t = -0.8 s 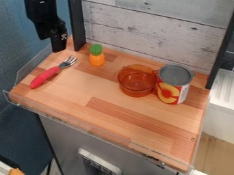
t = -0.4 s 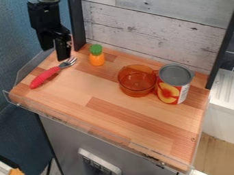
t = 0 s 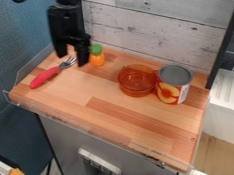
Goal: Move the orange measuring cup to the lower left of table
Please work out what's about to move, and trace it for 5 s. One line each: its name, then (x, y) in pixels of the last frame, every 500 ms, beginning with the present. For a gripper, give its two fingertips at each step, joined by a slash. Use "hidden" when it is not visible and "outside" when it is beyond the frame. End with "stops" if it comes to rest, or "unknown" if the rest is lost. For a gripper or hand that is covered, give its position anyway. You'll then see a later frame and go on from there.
translucent orange measuring cup: (145, 80) (145, 80) (145, 80) (145, 80) (143, 80) (126, 59) (101, 48) (69, 55) (55, 70) (55, 85) (59, 94)
black robot gripper: (63, 56)/(83, 65) (89, 63)/(109, 73) (105, 67)/(125, 78) (115, 71)/(125, 78) (119, 76)/(122, 77) (103, 53)/(106, 54) (83, 39)/(85, 40) (56, 40)/(58, 43) (45, 55)/(46, 57) (48, 70)/(49, 73) (54, 79)/(54, 82)

